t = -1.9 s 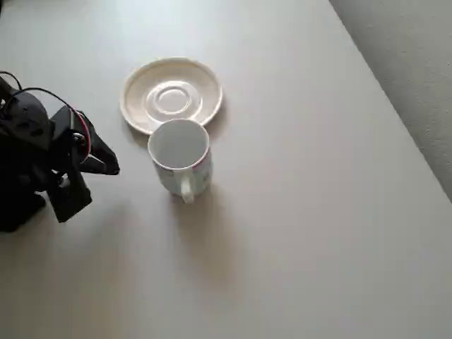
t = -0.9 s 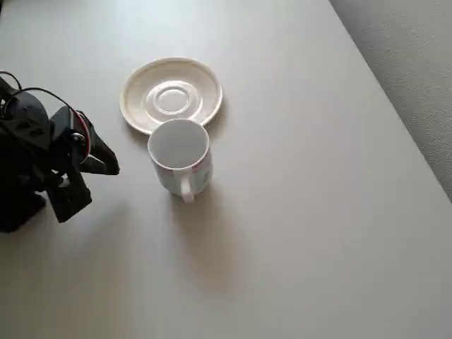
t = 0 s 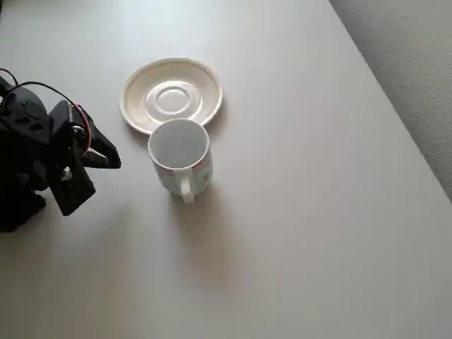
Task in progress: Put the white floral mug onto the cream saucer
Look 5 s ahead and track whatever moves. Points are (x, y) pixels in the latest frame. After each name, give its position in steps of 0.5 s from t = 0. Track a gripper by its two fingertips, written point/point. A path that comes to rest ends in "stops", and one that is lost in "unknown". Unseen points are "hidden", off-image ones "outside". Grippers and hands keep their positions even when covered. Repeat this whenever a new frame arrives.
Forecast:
white floral mug: (180, 159) (180, 159) (180, 159) (180, 159) (180, 159) (184, 158) (174, 150) (161, 107) (152, 69) (151, 55) (163, 70)
black robot gripper: (118, 167)/(121, 165) (111, 136)/(127, 124) (126, 148)/(147, 137) (142, 161)/(167, 151) (157, 174)/(187, 165) (161, 174)/(174, 168) (149, 162)/(158, 156) (134, 122)/(144, 114) (128, 90)/(137, 82) (133, 81)/(141, 72) (148, 97)/(154, 87)

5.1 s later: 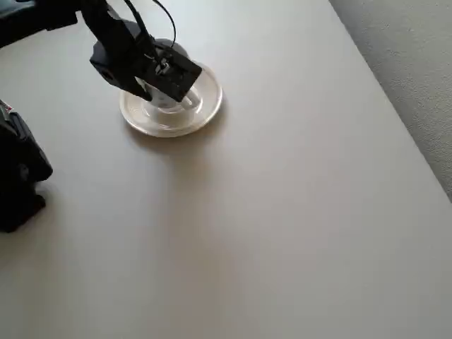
black robot gripper: (150, 100)/(157, 90) (156, 103)/(162, 93) (158, 105)/(164, 94) (151, 108)/(162, 85) (138, 90)/(150, 72) (130, 99)/(135, 93) (123, 163)/(126, 160) (121, 172)/(124, 169) stops

